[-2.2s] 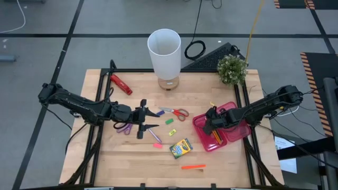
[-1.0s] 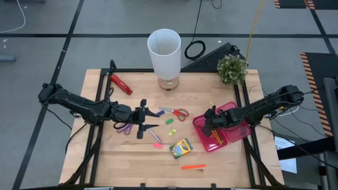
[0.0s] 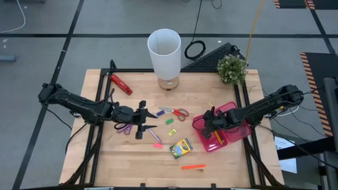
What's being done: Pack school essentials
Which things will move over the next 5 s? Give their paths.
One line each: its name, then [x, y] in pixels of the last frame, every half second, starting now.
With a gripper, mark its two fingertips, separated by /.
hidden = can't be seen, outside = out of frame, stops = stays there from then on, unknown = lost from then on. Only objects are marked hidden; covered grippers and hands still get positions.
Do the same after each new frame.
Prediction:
purple pen: [154, 135] [154, 135] [154, 135] [154, 136] [154, 134] [157, 130] [160, 127] [164, 125] [168, 127] [172, 128] [175, 129]
robot's left gripper: [158, 118]/[157, 126] [152, 127]/[151, 135] [155, 132]/[152, 138] [154, 135]/[153, 136] [153, 133]/[153, 134] [156, 128]/[156, 130] [162, 122]/[162, 124] [165, 125]/[165, 128] [172, 130]/[172, 133] [176, 130]/[176, 132] [176, 130]/[176, 133]
robot's right gripper: [204, 125]/[204, 125] [198, 133]/[198, 133] [195, 134]/[195, 134] [195, 134]/[195, 134] [194, 130]/[194, 130] [188, 128]/[188, 128] [176, 131]/[176, 131] [172, 134]/[172, 130] [173, 137]/[173, 128] [172, 136]/[172, 128] [172, 132]/[172, 130]

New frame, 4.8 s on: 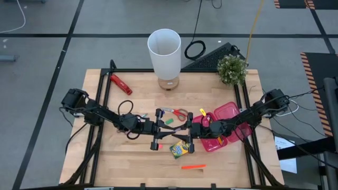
purple pen: [175, 129] [176, 129] [182, 127] [190, 124] [199, 123] [207, 125] [212, 126] stops
robot's left gripper: [176, 130]/[176, 132] [176, 130]/[176, 133] [169, 124]/[168, 130] [154, 116]/[153, 123] [153, 115]/[153, 122] [153, 116]/[152, 122] [154, 115]/[153, 122] [154, 115]/[153, 122] [154, 115]/[153, 122] [155, 118]/[154, 125] [154, 131]/[154, 138]
robot's right gripper: [172, 134]/[172, 129] [172, 131]/[172, 130] [178, 127]/[178, 127] [189, 126]/[190, 125] [199, 129]/[200, 129] [208, 131]/[209, 131] [212, 136]/[212, 135] [212, 136]/[215, 135] [206, 133]/[208, 132] [205, 134]/[205, 133] [198, 137]/[198, 136]

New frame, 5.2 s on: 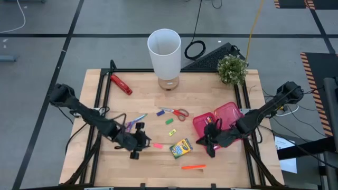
orange marker: [193, 167] [193, 167] [193, 167] [193, 167] [193, 167] [193, 165] [191, 161] [195, 147] [204, 131] [208, 130] [208, 131]
robot's left gripper: [151, 140]/[150, 146] [151, 144]/[151, 150] [154, 145]/[154, 151] [157, 143]/[156, 149] [157, 143]/[156, 149] [157, 143]/[156, 149] [157, 143]/[157, 149] [158, 143]/[157, 149] [158, 144]/[157, 151] stops
robot's right gripper: [196, 143]/[196, 143] [193, 168]/[192, 163] [197, 171]/[196, 166] [196, 168]/[196, 165] [197, 169]/[196, 166] [196, 166]/[196, 164] [195, 166]/[195, 165] [195, 146]/[195, 145] [205, 133]/[206, 132] [210, 133]/[211, 132] [210, 133]/[211, 132]

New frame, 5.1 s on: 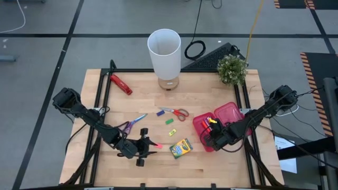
purple-handled scissors: [130, 125] [130, 125] [130, 125] [130, 125] [130, 125] [130, 125] [130, 125] [130, 125] [131, 125] [135, 126] [141, 128]
robot's left gripper: [158, 146]/[157, 152] [155, 144]/[154, 150] [150, 141]/[151, 147] [145, 144]/[145, 150] [136, 133]/[137, 138] [130, 126]/[131, 131] [127, 133]/[127, 138] [127, 131]/[127, 136] [127, 134]/[127, 135] [131, 135]/[130, 136] [135, 137]/[135, 138]
robot's right gripper: [210, 133]/[212, 132] [209, 135]/[212, 133] [201, 134]/[203, 131] [198, 132]/[200, 129] [198, 132]/[200, 129] [198, 133]/[200, 129] [198, 133]/[199, 130] [197, 134]/[198, 131] [197, 134]/[198, 131] [197, 133]/[198, 130] [181, 132]/[182, 128]

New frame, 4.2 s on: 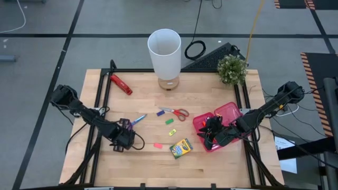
purple-handled scissors: [131, 125] [137, 127] [143, 129] [147, 133] [149, 138] [151, 142] [153, 145] [158, 146] [176, 141] [193, 136] [204, 130]
robot's left gripper: [127, 134]/[127, 135] [131, 135]/[131, 135] [137, 139]/[137, 140] [140, 145]/[140, 146] [140, 149]/[140, 150] [141, 154]/[140, 154] [142, 155]/[141, 156] [145, 152]/[144, 155] [146, 143]/[145, 151] stops
robot's right gripper: [197, 134]/[198, 131] [193, 132]/[194, 129] [175, 135]/[176, 130] [161, 138]/[161, 129] [162, 137]/[162, 131] [164, 139]/[163, 133] [164, 139]/[164, 138] [168, 142]/[168, 142] [187, 143]/[187, 143] [208, 139]/[208, 139] [219, 127]/[219, 127]

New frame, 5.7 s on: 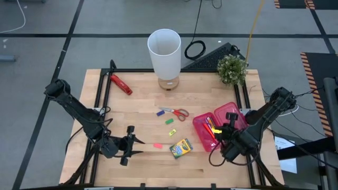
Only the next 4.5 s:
purple-handled scissors: [207, 127] [212, 121] [212, 124] [211, 127] [208, 130] stops
robot's left gripper: [145, 144]/[143, 152] [145, 144]/[143, 152] [145, 144]/[143, 152] [145, 144]/[143, 152] [145, 144]/[143, 152] [145, 144]/[144, 152] [145, 144]/[144, 152] [146, 141]/[145, 149] [154, 123]/[154, 130] [153, 129]/[152, 137]
robot's right gripper: [221, 126]/[221, 126] [223, 123]/[223, 123] [225, 127]/[225, 126] [223, 134]/[224, 129] [222, 138]/[224, 131] [221, 138]/[223, 133] [221, 140]/[221, 140] [214, 138]/[214, 138] [195, 126]/[195, 126] [183, 115]/[184, 113]

